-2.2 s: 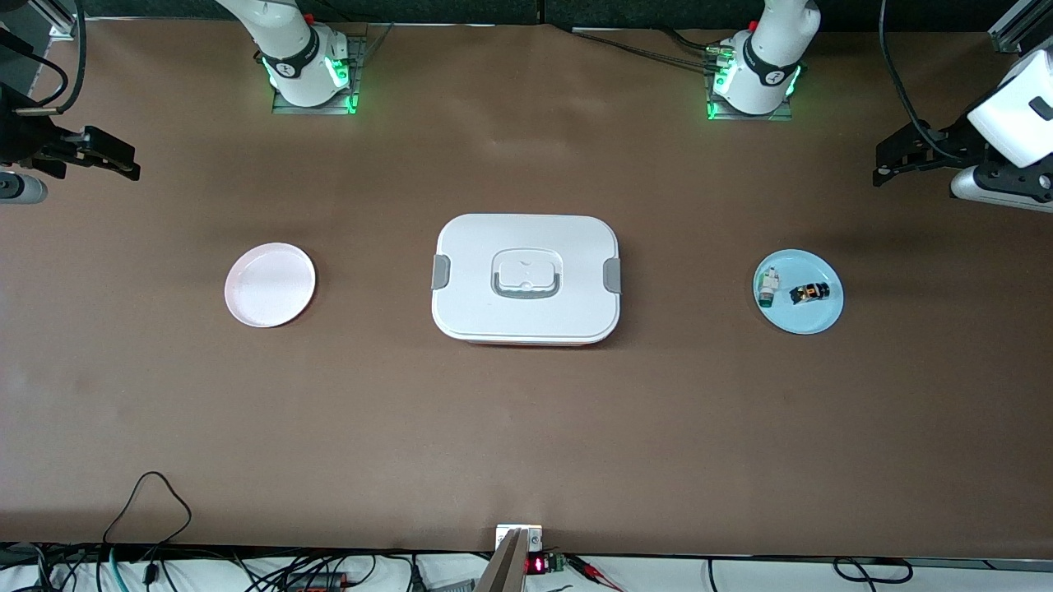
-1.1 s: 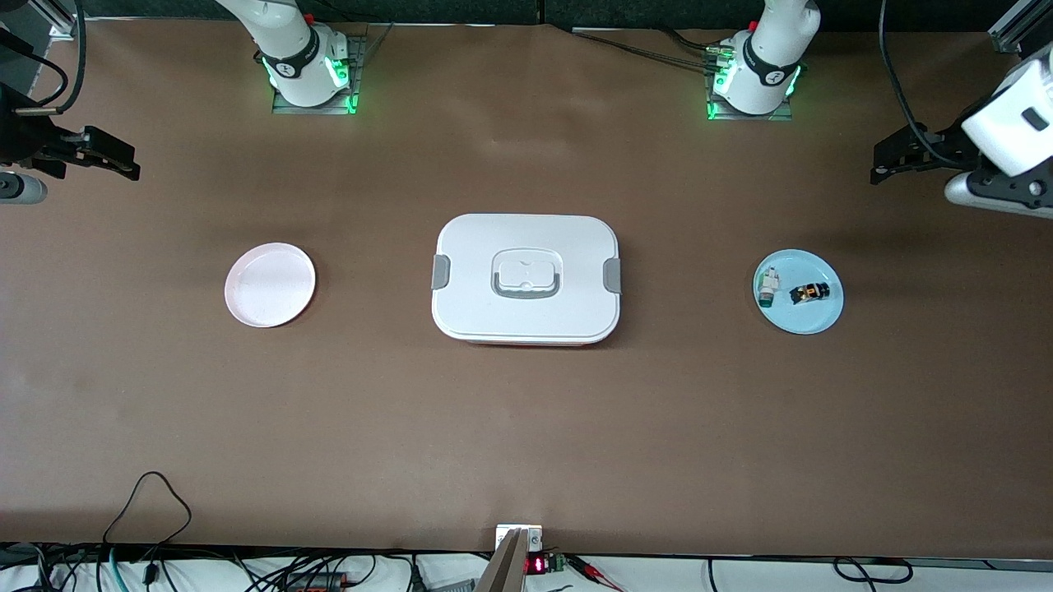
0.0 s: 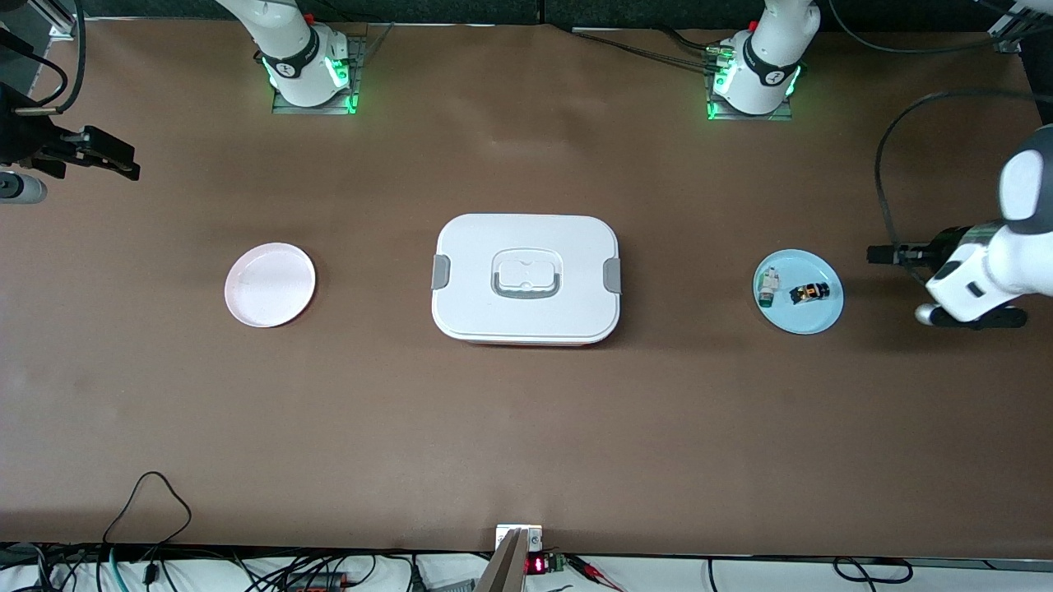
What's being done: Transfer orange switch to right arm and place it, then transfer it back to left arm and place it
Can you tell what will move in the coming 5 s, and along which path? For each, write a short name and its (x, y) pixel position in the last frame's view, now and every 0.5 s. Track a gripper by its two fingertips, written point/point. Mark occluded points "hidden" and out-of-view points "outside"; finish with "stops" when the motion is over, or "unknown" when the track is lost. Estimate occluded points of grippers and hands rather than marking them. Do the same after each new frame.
orange and black switch: (810, 293) (810, 293) (810, 293) (810, 293) (809, 292) (803, 284) (785, 255) (739, 194) (677, 121) (613, 78) (559, 99)
robot's left gripper: (870, 254)/(924, 254) (828, 277)/(875, 273) (806, 282)/(848, 277) (795, 291)/(835, 286) (788, 293)/(824, 288) (787, 288)/(817, 288) (775, 260)/(807, 263) (727, 196)/(762, 191) (665, 113)/(700, 94) (576, 66)/(609, 36) (534, 114)/(560, 72)
robot's right gripper: (67, 172)/(134, 174) (68, 170)/(135, 172) (67, 171)/(135, 172) (66, 172)/(133, 174) (64, 180)/(132, 182) (60, 183)/(129, 185) (66, 186)/(135, 187) (89, 200)/(155, 199) (89, 200)/(155, 200) (77, 197)/(143, 198) (143, 191)/(195, 184)

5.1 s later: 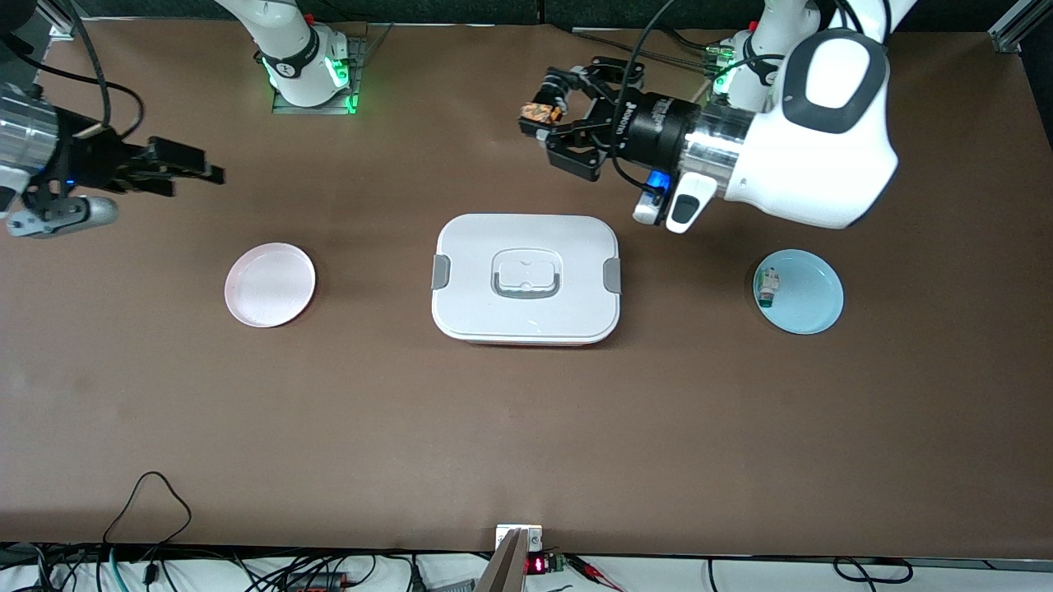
orange and black switch: (545, 105) (500, 115) (492, 120) stops
robot's left gripper: (522, 120)/(547, 76) (467, 131)/(486, 84) (471, 138)/(490, 89) (475, 141)/(492, 91) stops
robot's right gripper: (175, 190)/(221, 178) (276, 172)/(295, 145) (347, 170)/(343, 131) (387, 157)/(370, 118) (428, 158)/(407, 122) (458, 153)/(436, 114) (469, 160)/(449, 123) (489, 153)/(470, 115) (499, 145)/(480, 108) (504, 142)/(490, 111) (506, 134)/(499, 117)

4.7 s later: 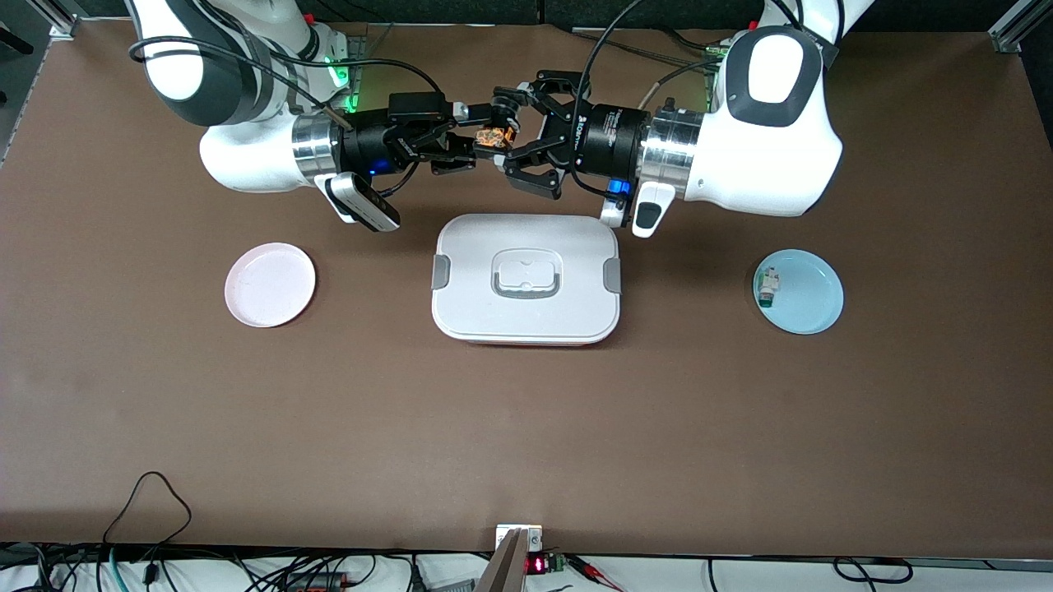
orange and black switch: (497, 127) (497, 127) (497, 127) (489, 131) (474, 137) (454, 144) (422, 160) (355, 193) (284, 219) (251, 233) (250, 251)
robot's left gripper: (477, 147)/(494, 97) (476, 145)/(494, 95) (476, 145)/(494, 96) (479, 156)/(502, 88) (491, 152)/(517, 88) (505, 92)/(549, 57) (573, 81)/(628, 75) (640, 127)/(698, 133) (751, 178)/(805, 196) (847, 179)/(909, 199) (877, 175)/(944, 188)
robot's right gripper: (505, 141)/(492, 112) (506, 133)/(499, 116) (506, 134)/(499, 116) (503, 137)/(496, 118) (484, 142)/(478, 123) (471, 151)/(467, 132) (426, 170)/(430, 150) (340, 205)/(349, 187) (260, 228)/(269, 211) (240, 261)/(245, 244) (237, 275)/(240, 259)

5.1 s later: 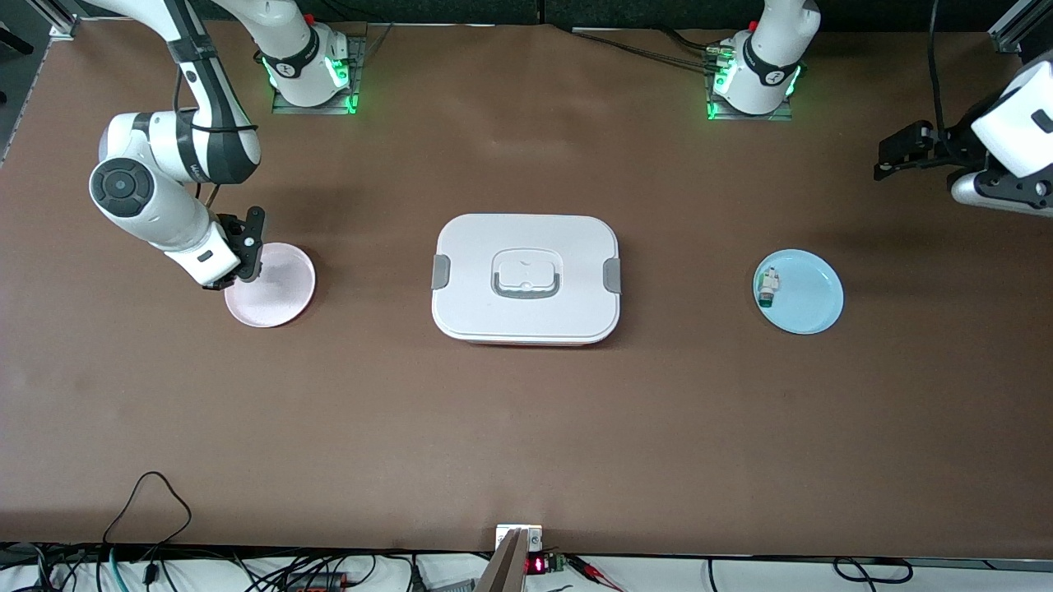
orange and black switch: (250, 253) (260, 261) (264, 267) (268, 272) stops
robot's left gripper: (877, 174)/(944, 184) (838, 151)/(907, 163) (844, 157)/(914, 173) (847, 155)/(919, 169) (846, 158)/(918, 171) (855, 162)/(927, 173) stops
robot's right gripper: (237, 275)/(241, 259) (249, 278)/(252, 263) (259, 280)/(262, 265) (266, 288)/(269, 274) (264, 294)/(271, 268) (230, 300)/(257, 260) (203, 283)/(251, 254) (181, 216)/(238, 207) (91, 181)/(158, 182) (48, 221)/(111, 227) (64, 218)/(125, 223)

